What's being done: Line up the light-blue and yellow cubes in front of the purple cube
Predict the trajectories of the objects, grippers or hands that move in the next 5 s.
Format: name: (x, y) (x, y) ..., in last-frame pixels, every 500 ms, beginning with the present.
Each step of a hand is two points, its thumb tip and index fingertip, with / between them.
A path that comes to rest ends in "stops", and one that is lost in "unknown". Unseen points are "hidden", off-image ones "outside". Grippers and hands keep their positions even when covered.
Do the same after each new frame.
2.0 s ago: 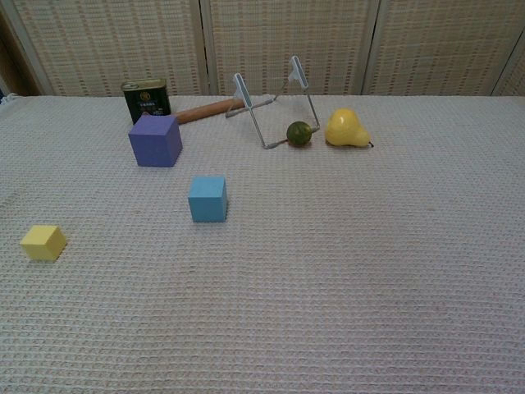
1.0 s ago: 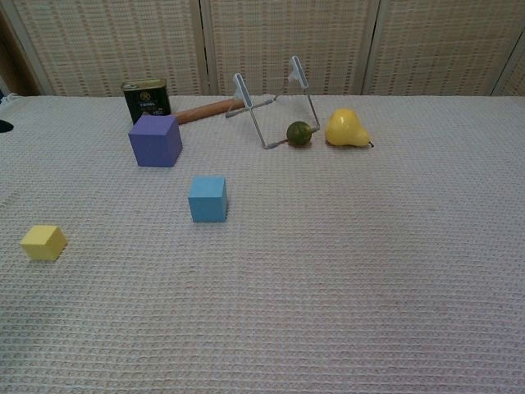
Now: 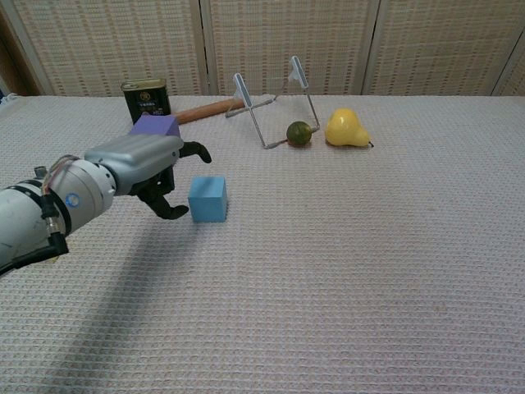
light-blue cube: (208, 199) (208, 199) (194, 183) (153, 170) (150, 166) (148, 170) (148, 170) (148, 170) (150, 163) stops
robot hand: (188, 209)/(210, 162) (196, 209)/(211, 175) (185, 191)/(197, 161) (143, 177)/(156, 150) (139, 172)/(153, 147) (139, 169)/(156, 140) (129, 171)/(157, 170) (112, 192)/(144, 179) (116, 186)/(147, 174) (120, 186)/(149, 176) (97, 218)/(128, 181)

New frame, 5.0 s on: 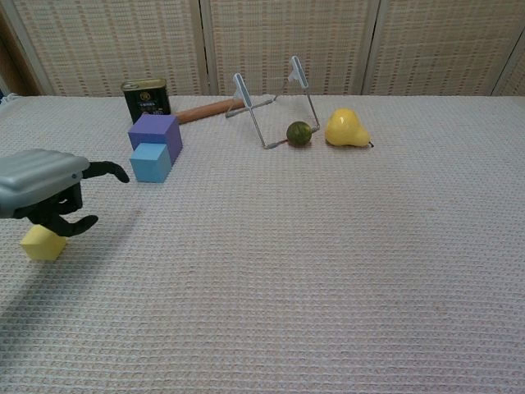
yellow cube: (43, 243) (43, 243) (44, 245) (86, 210) (133, 191) (141, 187) (144, 187) (144, 187) (144, 187) (146, 182) (147, 181)
robot hand: (97, 218)/(128, 181) (43, 249)/(73, 214) (31, 258)/(50, 230) (76, 219)/(90, 195) (125, 200)/(137, 177) (134, 194)/(145, 173) (134, 192)/(148, 172) (128, 194)/(144, 176) (118, 202)/(141, 193) stops

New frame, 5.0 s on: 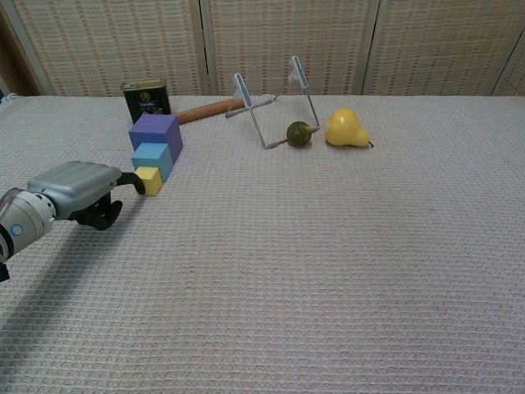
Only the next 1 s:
robot hand: (120, 201)/(143, 194) (118, 209)/(144, 195) (0, 230)/(13, 188)

